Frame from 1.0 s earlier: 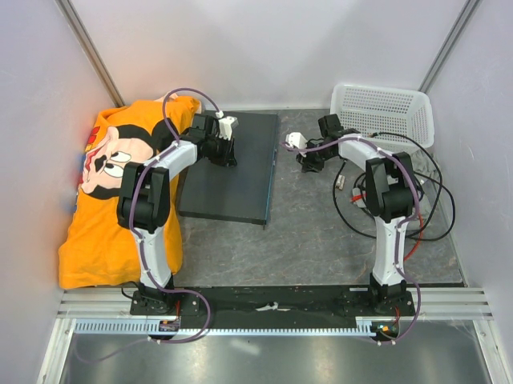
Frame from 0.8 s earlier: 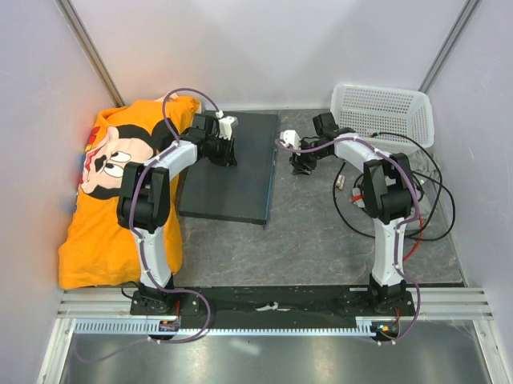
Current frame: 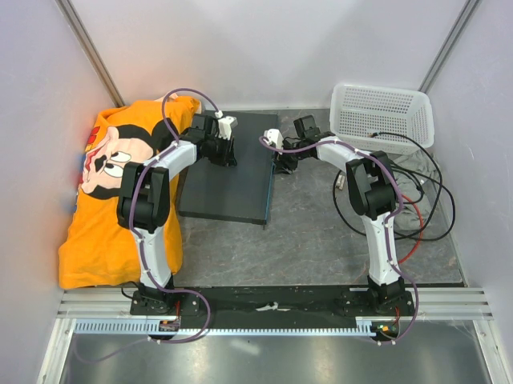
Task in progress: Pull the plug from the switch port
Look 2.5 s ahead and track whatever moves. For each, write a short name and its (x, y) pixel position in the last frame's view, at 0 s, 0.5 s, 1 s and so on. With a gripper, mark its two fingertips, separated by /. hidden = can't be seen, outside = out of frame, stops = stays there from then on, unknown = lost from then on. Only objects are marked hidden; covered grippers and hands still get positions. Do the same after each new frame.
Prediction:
robot's left gripper: (234, 163)/(235, 163) (234, 163)/(236, 163) (235, 163)/(236, 163) (235, 162)/(236, 162) (235, 161)/(237, 162) (228, 153)/(246, 159)
robot's right gripper: (274, 172)/(275, 164) (274, 171)/(275, 162) (273, 169)/(274, 158) (274, 167)/(274, 167) (290, 166)/(290, 166) (294, 153)/(312, 140)

